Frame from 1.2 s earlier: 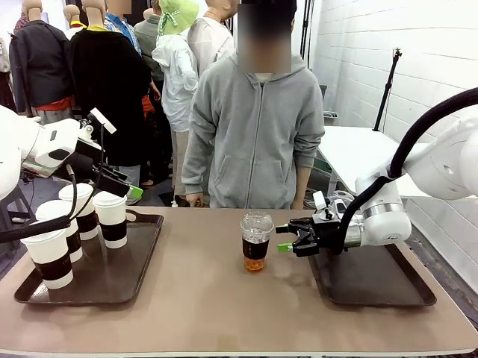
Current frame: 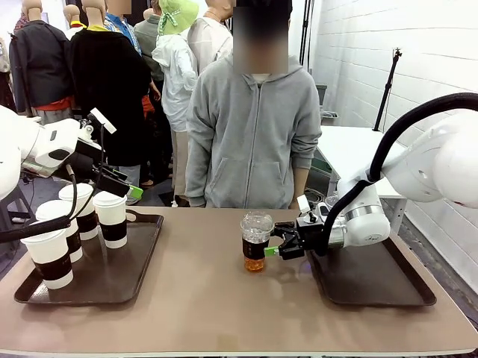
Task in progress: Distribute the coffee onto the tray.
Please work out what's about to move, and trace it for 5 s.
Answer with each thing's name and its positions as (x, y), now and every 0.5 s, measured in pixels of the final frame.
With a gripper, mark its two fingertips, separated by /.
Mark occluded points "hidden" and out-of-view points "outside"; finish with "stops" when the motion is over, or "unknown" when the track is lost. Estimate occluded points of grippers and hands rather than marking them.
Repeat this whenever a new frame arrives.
clear plastic drink cup: (255, 241) (255, 241) (254, 241) (260, 241) (293, 237) (328, 236) (341, 248) (345, 249) stops
robot's right gripper: (261, 235)/(264, 251) (253, 235)/(256, 251) (248, 238)/(251, 250) (248, 239)/(251, 248) (273, 231)/(278, 242) (318, 234)/(324, 245) (333, 245)/(339, 257) (337, 247)/(343, 260) (337, 246)/(344, 260) (345, 246)/(354, 263) (361, 253)/(370, 269)

